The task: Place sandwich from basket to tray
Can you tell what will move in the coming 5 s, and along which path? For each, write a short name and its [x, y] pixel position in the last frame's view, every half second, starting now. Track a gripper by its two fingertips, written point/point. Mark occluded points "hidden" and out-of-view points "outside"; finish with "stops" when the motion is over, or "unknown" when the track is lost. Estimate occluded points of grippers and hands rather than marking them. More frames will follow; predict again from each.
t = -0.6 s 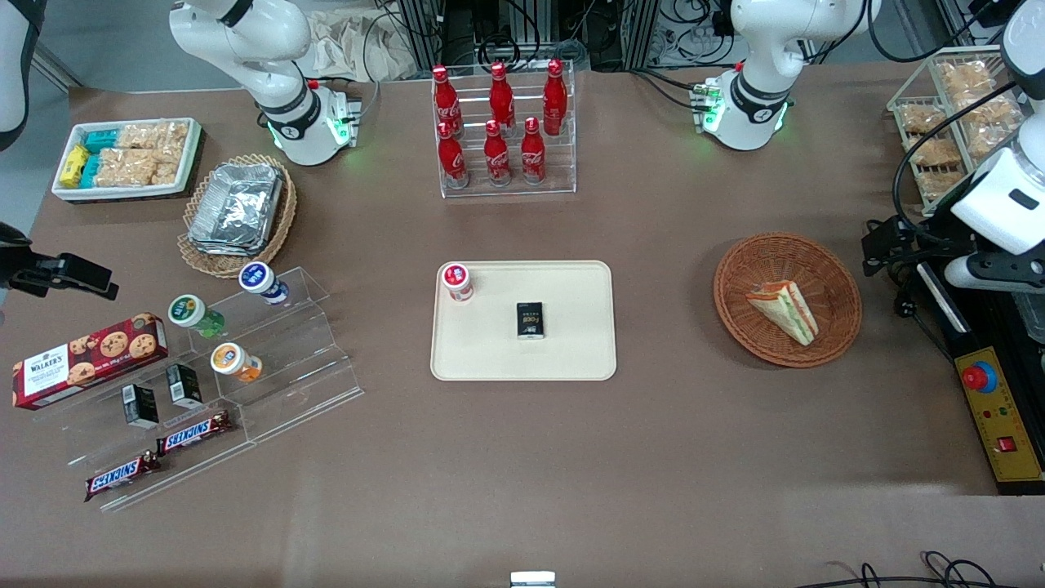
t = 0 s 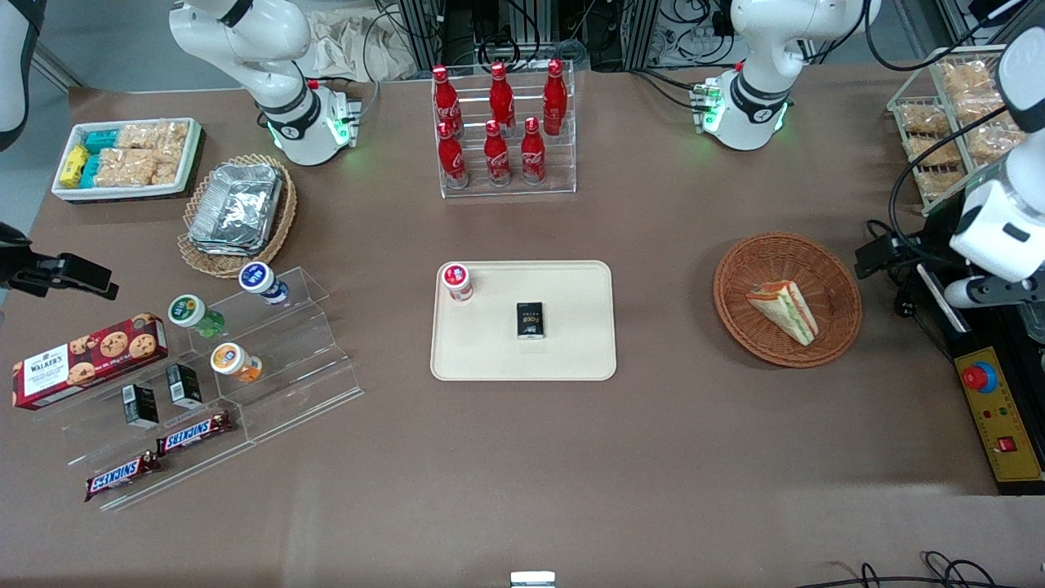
triangular wrapped sandwich: [785, 309] [785, 309] [785, 309] [785, 309] [787, 309] [801, 306] [838, 281] [759, 271] [639, 304] [597, 328] [587, 325]
gripper: [858, 274]/[920, 269] [822, 315]/[854, 284] [794, 315]/[818, 283] [780, 319]/[803, 289] [775, 319]/[791, 300] [790, 313]/[798, 306] [829, 279]/[841, 274] [762, 254]/[777, 252] [624, 284]/[637, 283] [585, 317]/[597, 317] [576, 317]/[586, 316]

